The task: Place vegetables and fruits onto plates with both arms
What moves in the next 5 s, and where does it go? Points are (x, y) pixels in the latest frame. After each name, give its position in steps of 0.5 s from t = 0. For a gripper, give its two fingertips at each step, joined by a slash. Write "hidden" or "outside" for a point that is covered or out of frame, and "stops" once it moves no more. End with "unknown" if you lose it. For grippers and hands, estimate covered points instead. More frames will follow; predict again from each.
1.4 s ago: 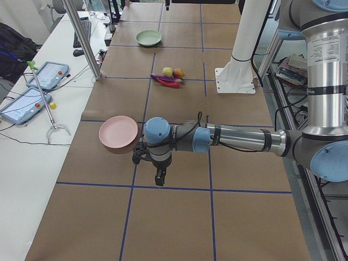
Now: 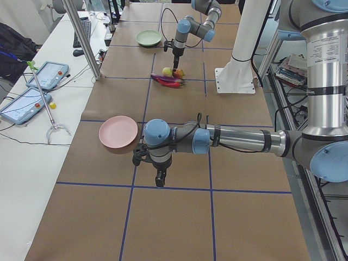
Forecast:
red pomegranate: (178, 74) (178, 74) (178, 74) (169, 64) (156, 50) (148, 35) (148, 32) (151, 33) stops
robot's left gripper: (162, 184)/(166, 165) (163, 184)/(166, 165) (163, 185)/(167, 166) (163, 185)/(167, 166) (163, 184)/(167, 166) (163, 184)/(167, 165) (162, 183)/(166, 164) (162, 182)/(166, 164) (157, 175)/(163, 157) (141, 154)/(149, 138) (149, 120)/(155, 107)
robot's right gripper: (174, 72)/(175, 65) (177, 77)/(177, 69) (178, 78)/(178, 71) (172, 71)/(172, 65) (157, 53)/(157, 48) (149, 38)/(147, 32) (150, 35)/(148, 30) (152, 35)/(150, 30) (149, 28)/(148, 23) (153, 19)/(152, 14) (162, 16)/(162, 12)

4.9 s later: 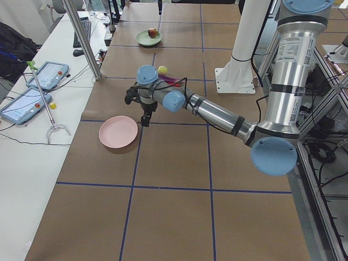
purple eggplant: (166, 79) (166, 79) (166, 79) (166, 78) (165, 78) (164, 77) (150, 84) (133, 95) (119, 121) (119, 126) (119, 130)
robot's left gripper: (147, 125)/(153, 112) (163, 96)/(166, 85) (172, 83)/(173, 73) (174, 83)/(175, 76) (173, 84)/(174, 79) (172, 82)/(172, 79) (164, 78)/(164, 75) (142, 97)/(142, 94) (126, 124)/(127, 121) (126, 135)/(129, 129) (122, 133)/(126, 121)

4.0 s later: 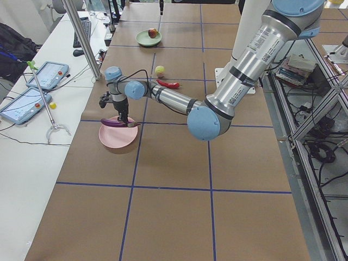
yellow-green peach: (160, 71) (160, 71) (160, 71) (160, 71) (160, 71) (160, 71) (160, 71) (158, 70) (152, 57) (146, 41) (147, 37)
purple eggplant: (118, 123) (119, 127) (119, 130) (120, 133) stops
robot's left gripper: (126, 126)/(127, 123) (126, 135)/(129, 128) (121, 133)/(126, 121) (126, 134)/(132, 121) (130, 133)/(135, 119) (130, 132)/(135, 119) (131, 133)/(135, 119) (131, 133)/(136, 120) (132, 131)/(136, 118) (136, 126)/(140, 114) (138, 123)/(142, 111)
robot's right gripper: (163, 17)/(162, 12) (162, 17)/(162, 13) (160, 23)/(159, 19) (157, 42)/(157, 37) (159, 60)/(160, 54) (159, 71)/(160, 63) (161, 76)/(162, 67) (159, 75)/(160, 69) (151, 64)/(151, 58) (146, 42)/(145, 37) (151, 38)/(150, 34)

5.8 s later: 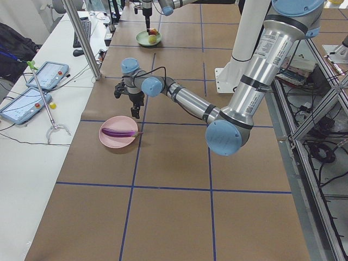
red chili pepper: hidden hidden (169, 84) (169, 84) (169, 84) (157, 92) (139, 105) (121, 117) (119, 122) (120, 124) (120, 124)
robot's left gripper: (138, 118)/(142, 106) (149, 102)/(151, 92) (161, 93)/(163, 84) (175, 89)/(175, 81) (177, 89)/(178, 83) (174, 86)/(174, 83) (154, 95)/(154, 92) (132, 117)/(133, 114) (129, 123)/(130, 115) (134, 129)/(139, 118) (143, 158)/(151, 143)
robot's right gripper: (149, 33)/(148, 28) (156, 19)/(155, 14) (171, 9)/(170, 5) (176, 9)/(175, 5) stops

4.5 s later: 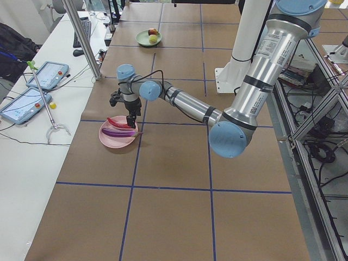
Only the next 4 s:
robot's left gripper: (134, 128)/(139, 117) (143, 156)/(150, 141) (164, 184)/(169, 164) (173, 191)/(176, 170) stops

